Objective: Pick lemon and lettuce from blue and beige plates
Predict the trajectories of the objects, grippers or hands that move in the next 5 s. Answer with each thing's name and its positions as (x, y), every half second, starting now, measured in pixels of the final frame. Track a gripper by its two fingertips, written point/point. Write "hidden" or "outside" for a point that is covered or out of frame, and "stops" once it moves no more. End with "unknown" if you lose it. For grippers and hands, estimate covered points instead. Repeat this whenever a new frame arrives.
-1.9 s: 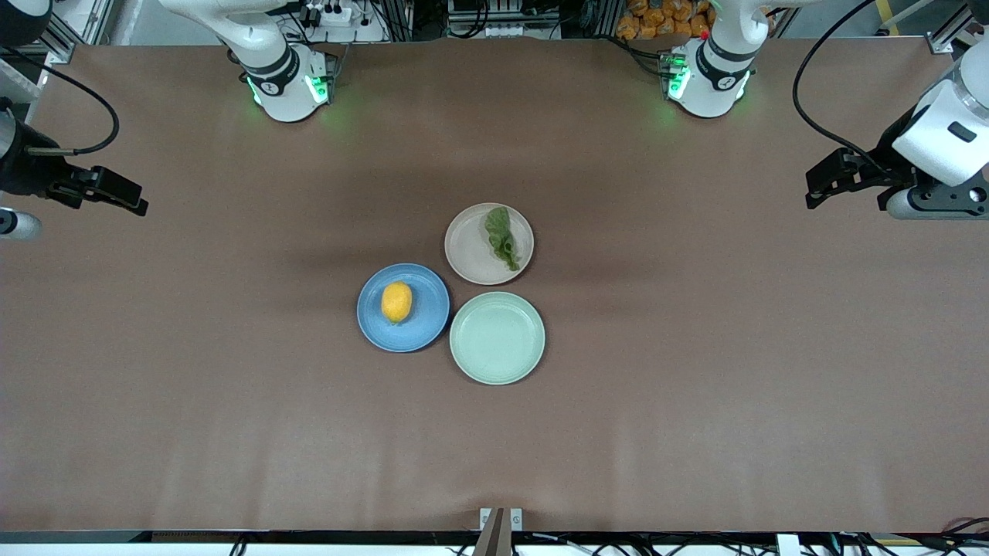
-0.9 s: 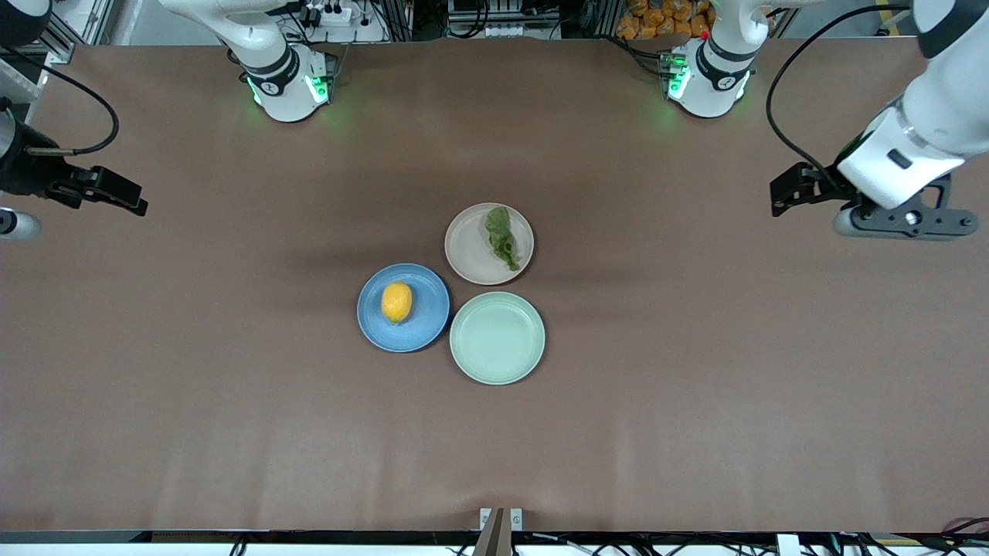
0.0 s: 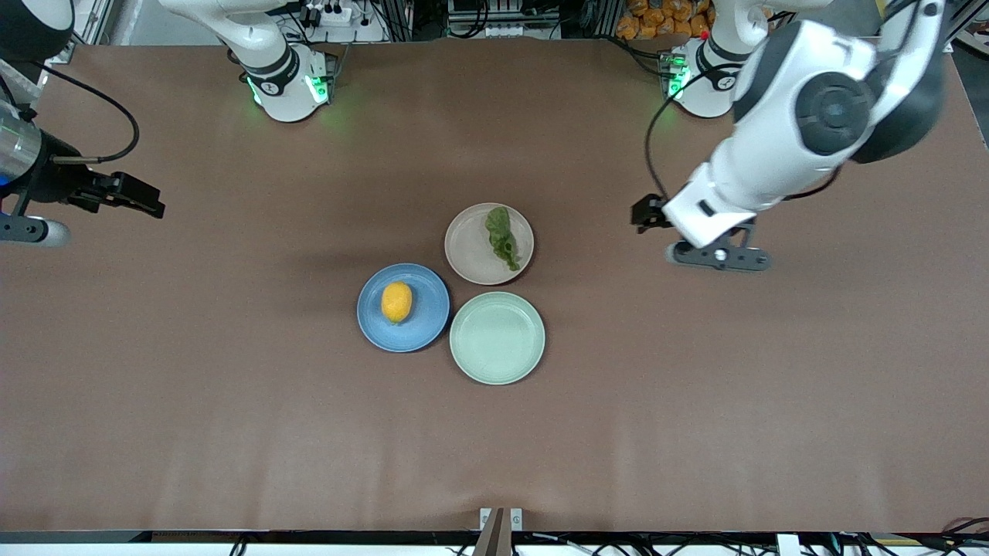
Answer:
robot's left gripper: (641, 229)/(695, 235) (551, 235)/(599, 232) (513, 242)/(554, 232) (492, 240)/(531, 234) (486, 239)/(524, 234) (487, 238)/(523, 234) (495, 240)/(509, 238) (500, 240)/(502, 239) (496, 240)/(498, 239) (502, 259)/(504, 258) (559, 302)/(560, 301)
robot's right gripper: (101, 207)/(160, 212) (131, 225)/(189, 227) (211, 255)/(263, 263) (295, 283)/(341, 293) (338, 298)/(380, 308) (361, 296)/(401, 306) (368, 297)/(407, 307) (373, 300)/(411, 311) (377, 302)/(413, 313) stops

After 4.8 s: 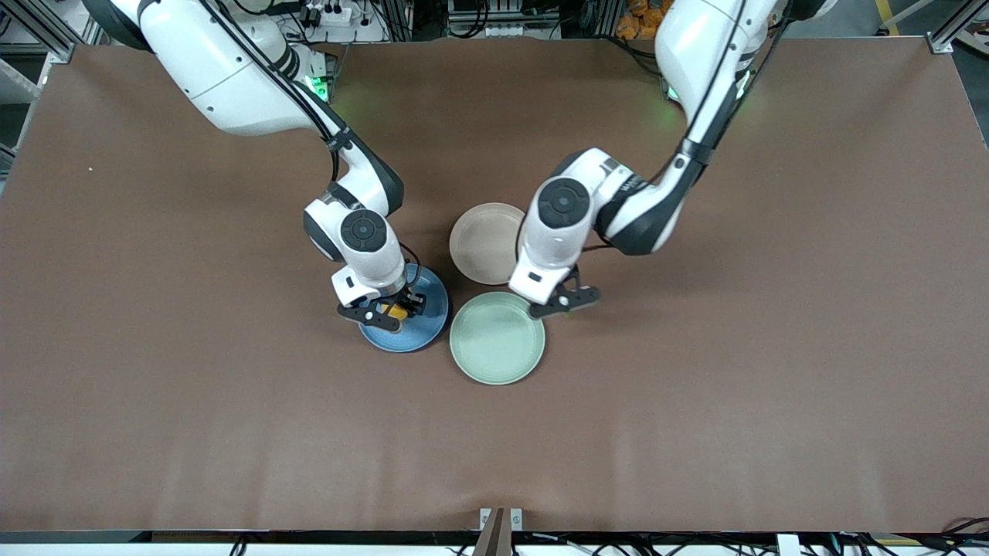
yellow lemon: (397, 303) (374, 305) (315, 310) (271, 309) (251, 304) (230, 299) (235, 301) (242, 304) stops
green lettuce leaf: hidden hidden hidden (688, 337) (676, 342) (664, 347) stops
robot's left gripper: (539, 291)/(541, 291) (593, 315)/(595, 314) (677, 343)/(679, 343) (685, 342)/(694, 342) (687, 345)/(728, 342) (713, 331)/(756, 325) (708, 319)/(751, 314) (712, 317)/(757, 313) (716, 300)/(763, 298) (717, 277)/(763, 273) (718, 270)/(765, 265)
robot's right gripper: (386, 305)/(410, 312) (367, 307)/(392, 315) (305, 302)/(334, 306) (233, 312)/(263, 313) (207, 302)/(237, 299) (213, 303)/(241, 300) (226, 305)/(252, 302) (232, 308)/(259, 306) (227, 307)/(264, 305) (216, 307)/(255, 305) (199, 298)/(241, 296)

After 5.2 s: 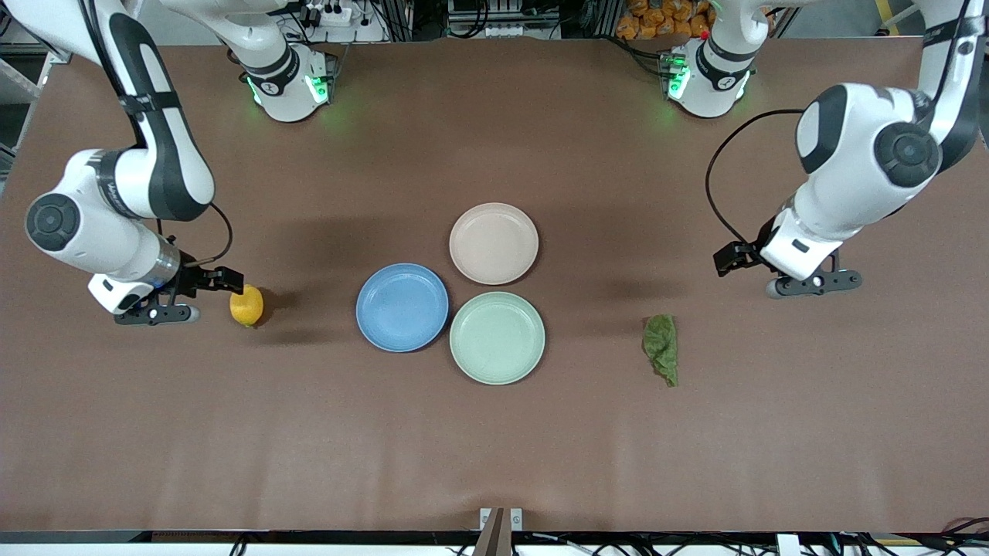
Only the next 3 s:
robot's left gripper: (722, 273)/(770, 268) (754, 261)/(810, 261) (780, 231)/(842, 234) (806, 207)/(874, 212) stops
robot's right gripper: (195, 292)/(239, 289) (163, 261)/(212, 262) (144, 256)/(198, 256) (84, 238)/(144, 239) (55, 221)/(118, 223) (68, 205)/(129, 207) (74, 198)/(134, 200)

